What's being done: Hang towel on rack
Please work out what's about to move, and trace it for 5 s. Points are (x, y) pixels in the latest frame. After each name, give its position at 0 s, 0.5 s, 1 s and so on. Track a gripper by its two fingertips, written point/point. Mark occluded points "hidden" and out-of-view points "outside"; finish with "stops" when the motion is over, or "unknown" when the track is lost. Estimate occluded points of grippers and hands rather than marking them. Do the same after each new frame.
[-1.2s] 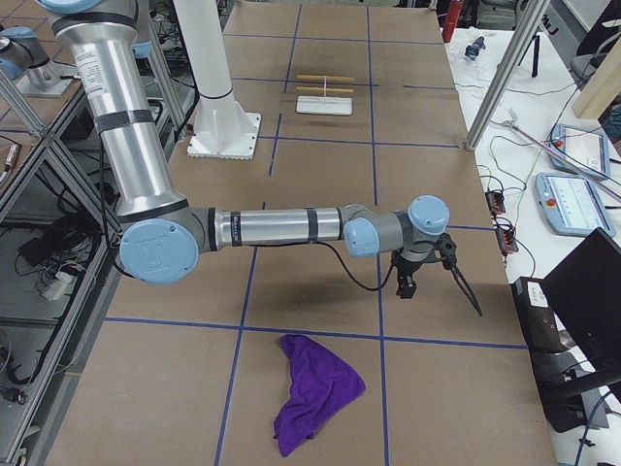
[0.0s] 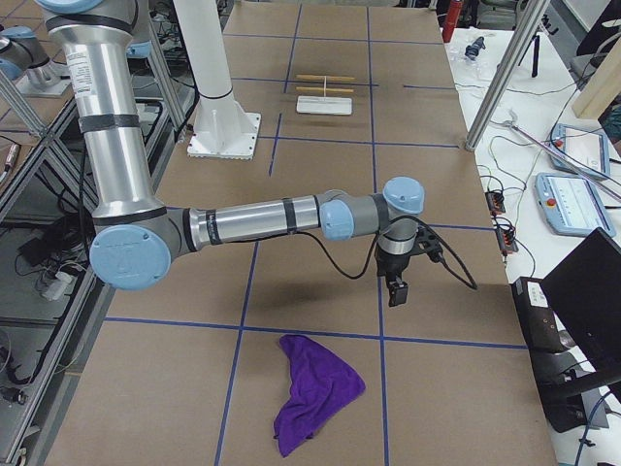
purple towel: (315, 390) (315, 390) (315, 390) (315, 390) (315, 390) (315, 390) (314, 381) (311, 360) (329, 279) (351, 181) (351, 142)
robot's left gripper: (345, 12)/(344, 17) (346, 11)/(345, 16) (346, 11)/(345, 15) (346, 11)/(345, 15) (346, 11)/(345, 15) (346, 10)/(345, 15) (347, 10)/(345, 15) (348, 9)/(346, 13) (352, 16)/(349, 19) (352, 40)/(353, 39) (354, 57)/(359, 56)
robot's right gripper: (380, 278)/(391, 306) (340, 303)/(347, 332) (320, 308)/(323, 336) (312, 314)/(314, 337) (304, 321)/(306, 342) (300, 326)/(301, 346) (296, 336)/(297, 339) (301, 316)/(301, 317) (330, 225)/(329, 225) (355, 137)/(355, 138) (360, 93)/(360, 93)

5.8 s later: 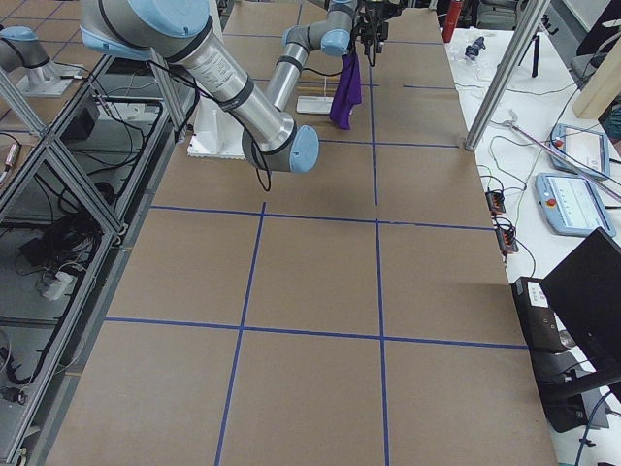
purple towel: (346, 93) (349, 91) (351, 89) (354, 87) (354, 86) (354, 86) (353, 85) (348, 83) (341, 78) (334, 73) (335, 82)
robot's left gripper: (357, 64)/(368, 61) (350, 70)/(364, 67) (347, 70)/(360, 67) (349, 70)/(356, 69) (352, 70)/(352, 70) (351, 69)/(351, 69) (349, 69)/(349, 68) (334, 64)/(335, 63) (322, 64)/(322, 64) (325, 69)/(325, 69) (334, 72)/(337, 69)
robot's right gripper: (351, 54)/(350, 54) (351, 49)/(351, 49) (358, 44)/(358, 45) (361, 44)/(361, 45) (361, 44)/(361, 45) (361, 42)/(357, 50) (359, 42)/(350, 66) (368, 65)/(358, 90) (371, 74)/(362, 99) (375, 81)/(365, 105) (382, 88)/(371, 112)

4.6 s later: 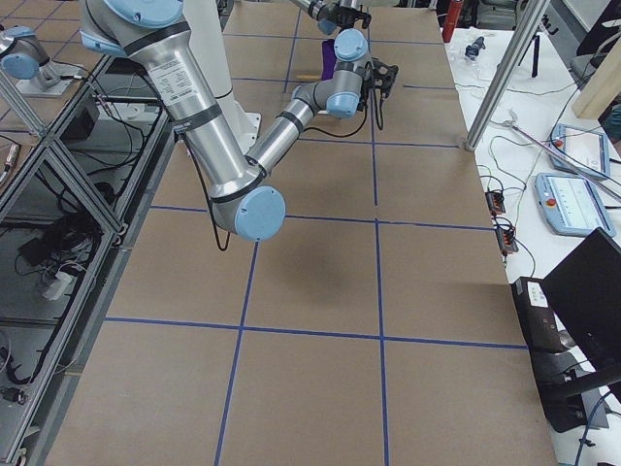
purple towel: (333, 73) (335, 83) (337, 93) stops
robot's left gripper: (327, 70)/(327, 70) (335, 72)/(338, 68) (344, 57)/(343, 56) (347, 32)/(344, 38) (346, 19)/(343, 26) (346, 19)/(343, 25) (345, 19)/(342, 25) (346, 18)/(343, 25) (345, 19)/(343, 26) (341, 22)/(339, 27) (337, 21)/(337, 26)
robot's right gripper: (375, 81)/(365, 106) (383, 90)/(372, 114) (387, 127)/(380, 153) (383, 187)/(381, 214) (387, 242)/(392, 272) (386, 261)/(394, 292) (387, 260)/(397, 291) (390, 252)/(401, 282) (388, 241)/(399, 270) (384, 247)/(394, 276) (371, 262)/(380, 292)

